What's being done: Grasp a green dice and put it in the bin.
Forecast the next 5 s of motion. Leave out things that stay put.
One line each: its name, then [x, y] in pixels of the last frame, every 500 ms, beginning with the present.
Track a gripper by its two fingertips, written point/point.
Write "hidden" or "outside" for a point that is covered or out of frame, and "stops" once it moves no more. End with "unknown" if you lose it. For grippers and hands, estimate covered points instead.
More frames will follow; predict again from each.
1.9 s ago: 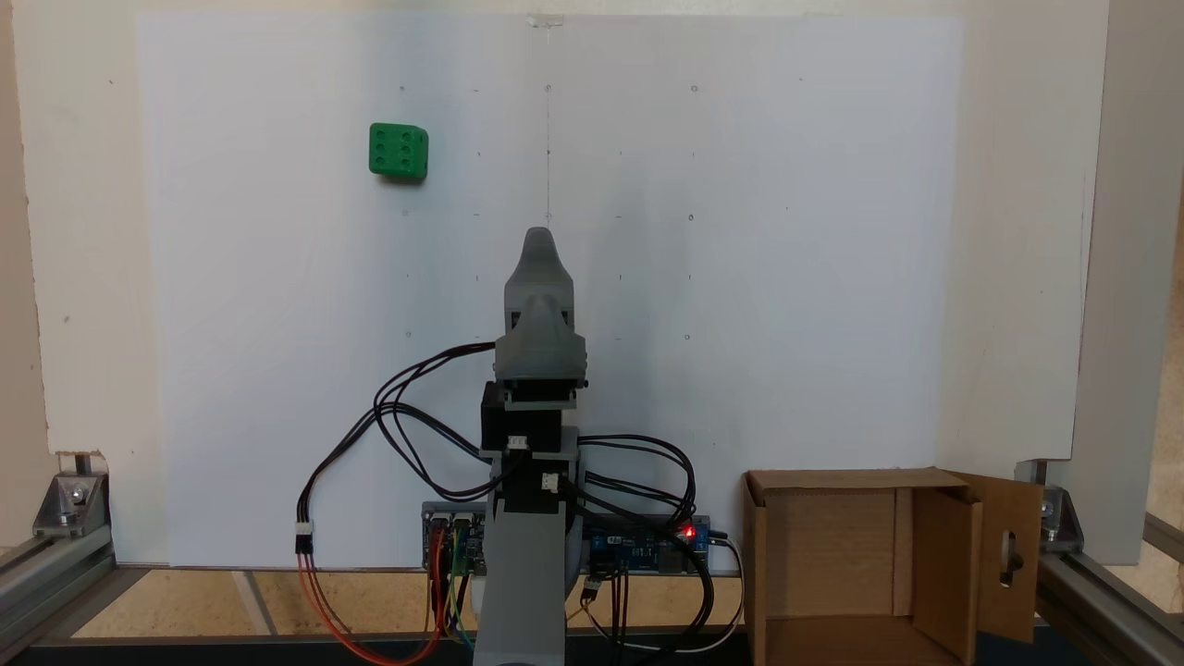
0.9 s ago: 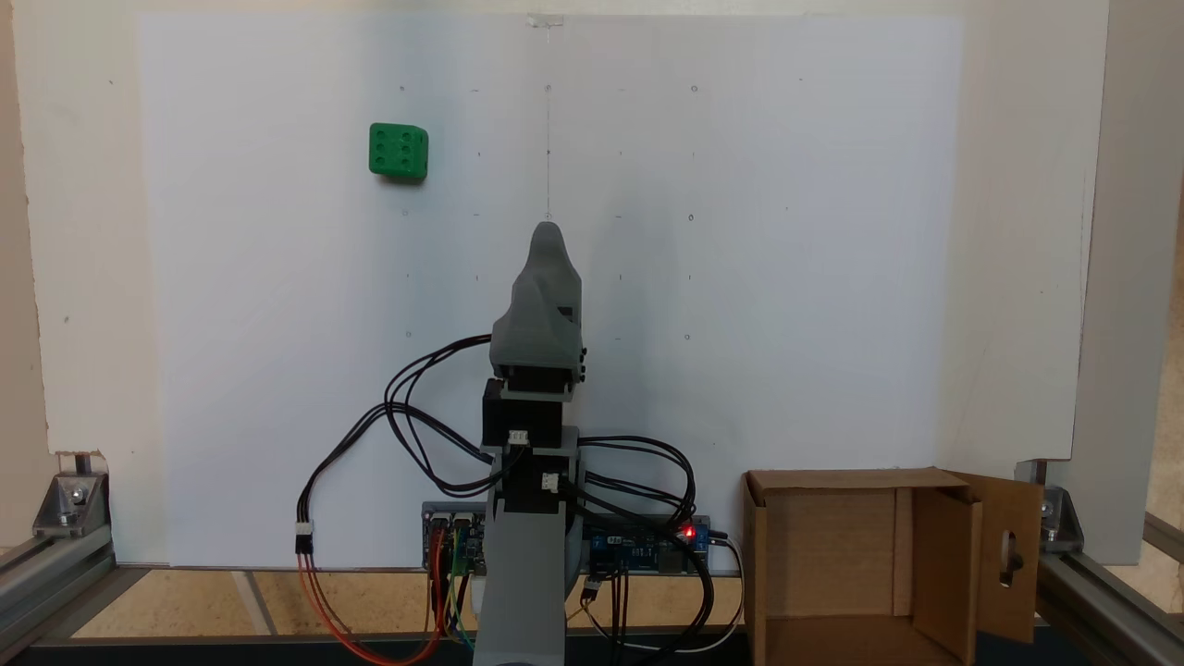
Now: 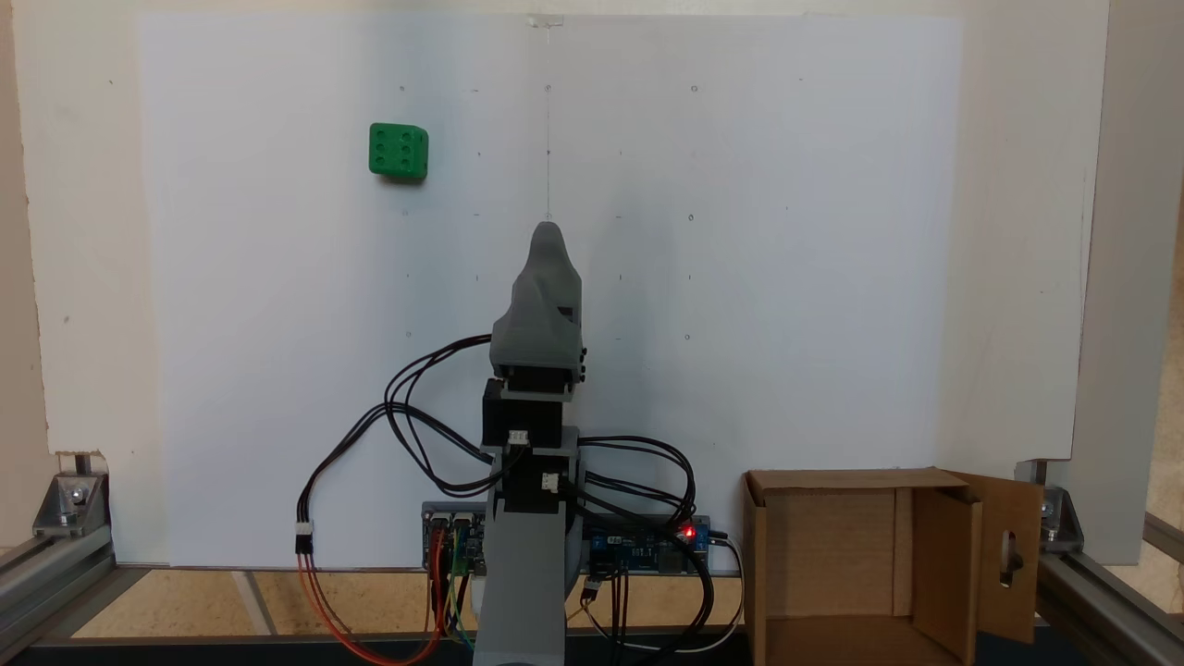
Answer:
gripper: [527, 296]/[539, 258] [519, 218]/[531, 212] [445, 105]/[449, 145] [387, 109]/[398, 196] [405, 157]/[406, 245] [396, 126]/[397, 215] [395, 90]/[388, 176] [371, 78]/[363, 163] [385, 85]/[376, 166] [392, 76]/[382, 155] [398, 80]/[388, 153]

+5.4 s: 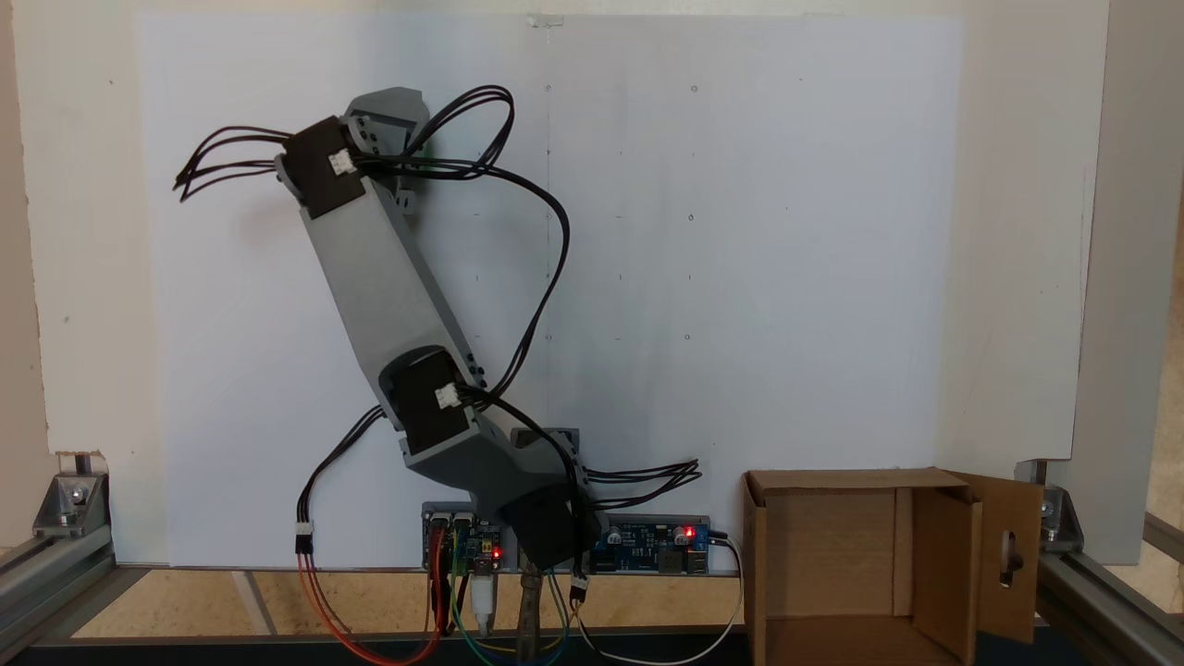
green dice: [398, 152] [398, 165] hidden hidden hidden [834, 604] [841, 579] stops
gripper: [400, 83]/[390, 154] [399, 118]/[393, 154] [342, 117]/[339, 161] [547, 140]/[525, 178] [911, 332]/[867, 348] [883, 620]/[844, 613] [896, 606]/[857, 600] [971, 598]/[892, 588] [1096, 455]/[985, 441] [612, 84]/[597, 145] [537, 175]/[539, 210]

